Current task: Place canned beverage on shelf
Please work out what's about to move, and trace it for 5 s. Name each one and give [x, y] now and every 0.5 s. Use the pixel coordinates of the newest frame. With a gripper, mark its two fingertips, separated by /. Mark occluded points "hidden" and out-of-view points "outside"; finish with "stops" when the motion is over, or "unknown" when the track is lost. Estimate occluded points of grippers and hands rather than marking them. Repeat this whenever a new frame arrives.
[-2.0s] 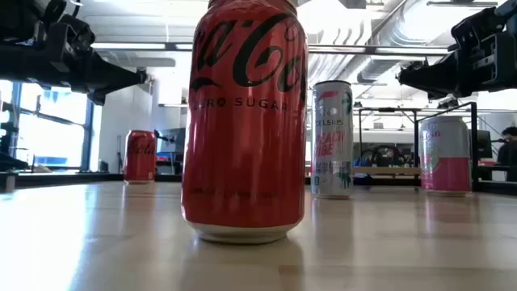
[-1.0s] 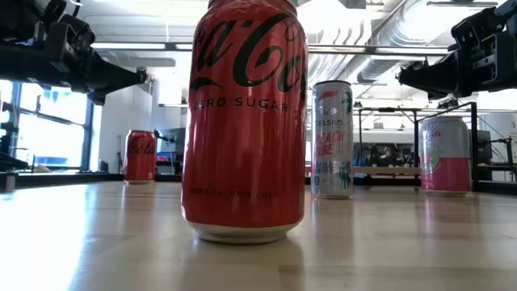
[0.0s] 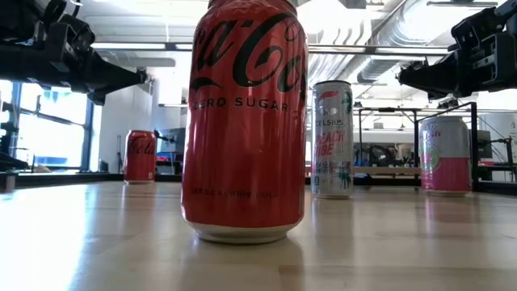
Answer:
white and peach Celsius can: [332, 139] [332, 139] [332, 139] [332, 139] [332, 139] [332, 139] [332, 139] [332, 139] [332, 140] [336, 121] [349, 100]
robot's right gripper: [400, 80]/[400, 80] [399, 80]/[399, 80] [403, 28]/[403, 28] [381, 17]/[381, 17] [340, 10]/[340, 10] [318, 29]/[316, 36] [329, 54]/[325, 70] [330, 84]/[324, 91] [334, 102]/[331, 109] [343, 96]/[340, 101] [341, 58]/[339, 62]

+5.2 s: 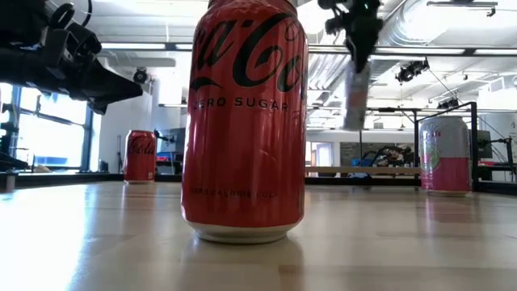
white and peach Celsius can: [356, 95] [394, 126] [399, 136] [396, 136] stops
robot's right gripper: [359, 75]/[357, 76] [399, 108]/[393, 108] [396, 116]/[390, 115] [394, 117]/[389, 115] [395, 117]/[390, 115] [390, 107]/[389, 105] [388, 105]/[392, 102] [379, 103]/[380, 102] [361, 114]/[361, 114] [374, 117]/[374, 117] [384, 116]/[384, 116]

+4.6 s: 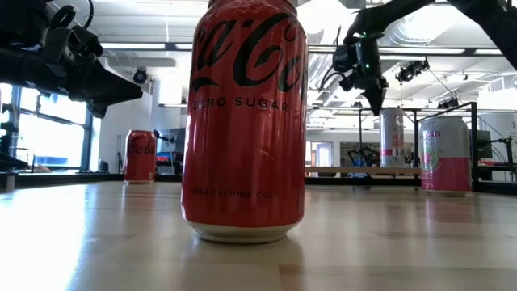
robot's right gripper: [378, 117]/[378, 117] [387, 116]/[387, 116] [393, 113]/[393, 113] [387, 106]/[387, 106] [390, 111]/[390, 111] [386, 115]/[386, 115] [372, 97]/[372, 97] [315, 64]/[315, 64] [256, 34]/[256, 34] [200, 53]/[200, 53] [180, 70]/[180, 70]

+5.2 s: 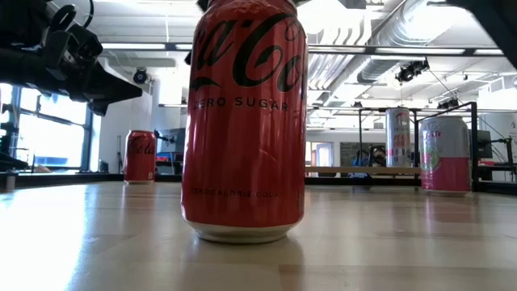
robot's right gripper: [188, 60]/[188, 60] [243, 47]/[243, 47] [242, 50]/[243, 54] [222, 41]/[228, 61] [214, 70]/[224, 82] [214, 78]/[225, 91] [207, 89]/[218, 100] [207, 89]/[217, 99] [220, 23]/[227, 41] [301, 21]/[305, 30] [338, 68]/[342, 69]

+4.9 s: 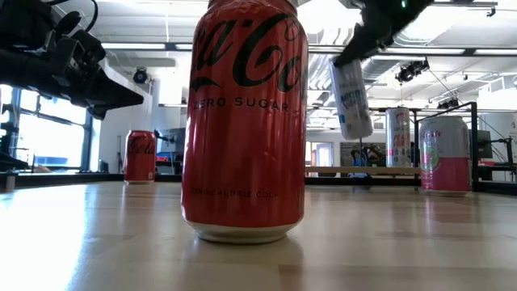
white and blue Celsius can: [351, 98] [353, 115] [358, 129] [362, 137] stops
robot's right gripper: [335, 65]/[340, 67] [346, 91]/[354, 92] [348, 110]/[356, 111] [352, 114]/[363, 116] [350, 111]/[362, 113] [349, 101]/[363, 104] [344, 80]/[355, 84] [344, 100]/[345, 100] [345, 116]/[345, 116] [340, 130]/[341, 130] [353, 135]/[353, 134]

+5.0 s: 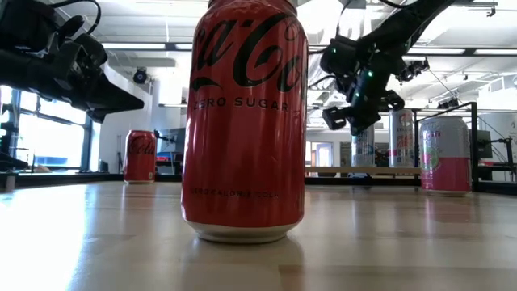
robot's left gripper: [143, 106]/[143, 106] [144, 106]/[144, 106] [144, 106]/[144, 106] [144, 106]/[144, 106] [144, 106]/[144, 106] [144, 106]/[144, 106] [144, 106]/[144, 106] [151, 78]/[151, 78] [190, 81]/[190, 81] [209, 48]/[203, 35] [235, 45]/[218, 7]
robot's right gripper: [353, 135]/[353, 134] [340, 140]/[340, 140] [354, 142]/[354, 142] [347, 116]/[347, 116] [346, 125]/[346, 125] [367, 123]/[367, 123] [366, 111]/[366, 111] [335, 77]/[335, 77] [328, 57]/[328, 57] stops

